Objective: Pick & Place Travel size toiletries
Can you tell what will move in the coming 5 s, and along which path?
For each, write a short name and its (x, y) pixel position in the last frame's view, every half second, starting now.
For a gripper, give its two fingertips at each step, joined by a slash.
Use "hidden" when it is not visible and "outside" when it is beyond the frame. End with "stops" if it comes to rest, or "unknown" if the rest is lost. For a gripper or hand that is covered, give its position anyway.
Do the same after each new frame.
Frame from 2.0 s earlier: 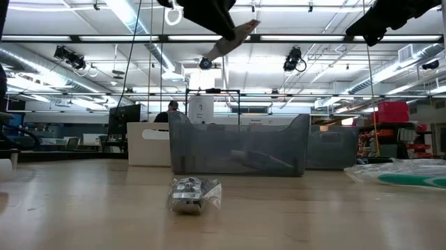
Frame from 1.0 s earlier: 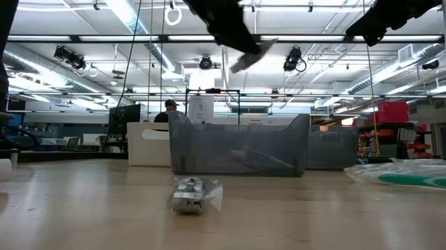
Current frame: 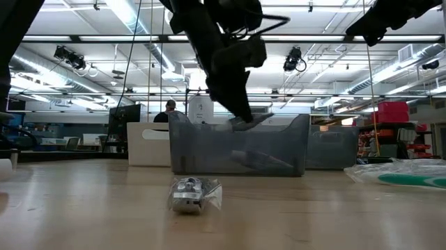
small tube in plastic wrapper: (244, 124) (244, 162) stops
robot's left gripper: (248, 121)/(250, 120) (248, 121)/(252, 118) (236, 113)/(239, 108) (214, 65)/(210, 54) (188, 50)/(180, 36) (142, 58)/(124, 41) (77, 102)/(50, 85) outside outside outside outside

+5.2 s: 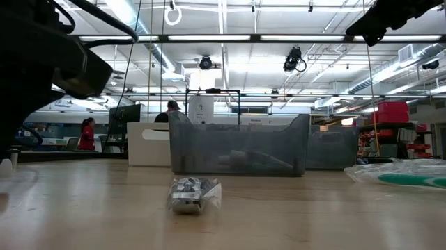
long white toiletry packet: (3, 169) (1, 169) (1, 169) (40, 126) (86, 109) (133, 98) (181, 87) (207, 92) (224, 100) (223, 128) (222, 156)
robot's left gripper: outside outside outside (53, 140)/(59, 138) (146, 101)/(152, 94) (178, 91)/(182, 83) (200, 87)/(203, 80) (245, 64)/(250, 56) (239, 95)/(244, 90) (243, 93)/(251, 84) (235, 70)/(240, 61)

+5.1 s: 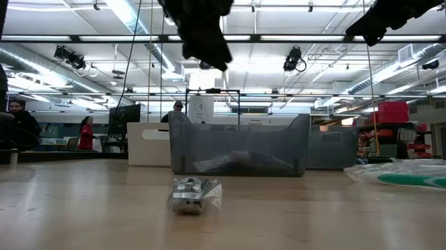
robot's left gripper: (226, 69)/(230, 61) (194, 57)/(195, 54) (184, 60)/(184, 60) (177, 63)/(177, 62) (144, 77)/(143, 77) (131, 77)/(131, 76) (123, 74)/(123, 74) (148, 66)/(148, 66) (176, 62)/(176, 62) (203, 54)/(190, 51) (215, 56)/(174, 54)

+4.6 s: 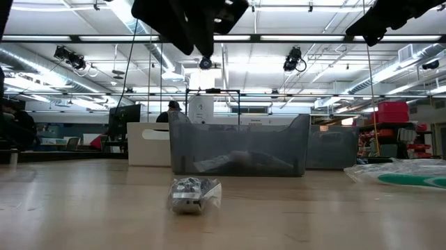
metal nail clipper in clear wrapper: (191, 195) (191, 195) (191, 195) (191, 195) (191, 195) (191, 195) (190, 195) (189, 195) (179, 195) (200, 194) (193, 172)
robot's left gripper: (208, 54)/(190, 51) (211, 56)/(166, 54) (216, 43)/(169, 36) (247, 63)/(200, 56) (245, 108)/(192, 107) (244, 133)/(191, 135) (237, 154)/(184, 156) (208, 191)/(153, 192) (195, 192)/(171, 192) (193, 192)/(177, 192) (182, 171)/(168, 171)

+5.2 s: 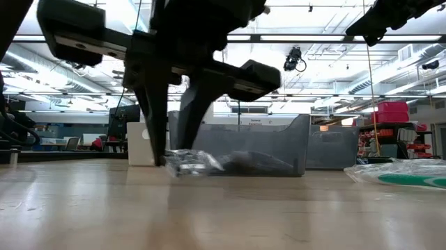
metal nail clipper in clear wrapper: (190, 162) (202, 106) (194, 77) (186, 49) (201, 40) (222, 36) (229, 33) (232, 31) (234, 28) (237, 19) (240, 9)
robot's left gripper: (176, 163)/(162, 162) (192, 116)/(181, 115) (177, 81)/(168, 79) (172, 62)/(167, 59) (195, 52)/(192, 50) (216, 45)/(215, 43) (223, 42)/(223, 40) (226, 39)/(225, 37) (227, 37)/(227, 35) (232, 30)/(232, 27) (238, 15)/(238, 12)
robot's right gripper: (348, 34)/(347, 35) (348, 34)/(347, 35) (348, 34)/(347, 35) (348, 34)/(347, 35) (348, 34)/(347, 35) (348, 34)/(347, 35) (345, 30)/(345, 31) outside outside outside outside

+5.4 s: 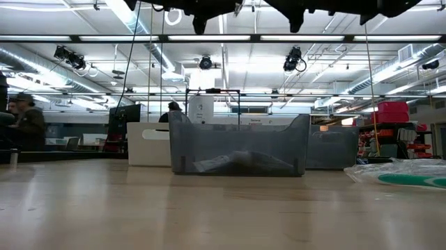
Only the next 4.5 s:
metal nail clipper in clear wrapper: (242, 1) (242, 0) (242, 0) (242, 0) (241, 0) (241, 0) (244, 0) (258, 1) (273, 47) (302, 97)
robot's left gripper: (241, 5)/(241, 2) (241, 2)/outside (242, 1)/outside (241, 1)/outside outside (242, 0)/outside (235, 9)/outside outside outside outside
robot's right gripper: outside outside outside outside outside outside outside outside (268, 39)/(267, 43) (294, 94)/(294, 95)

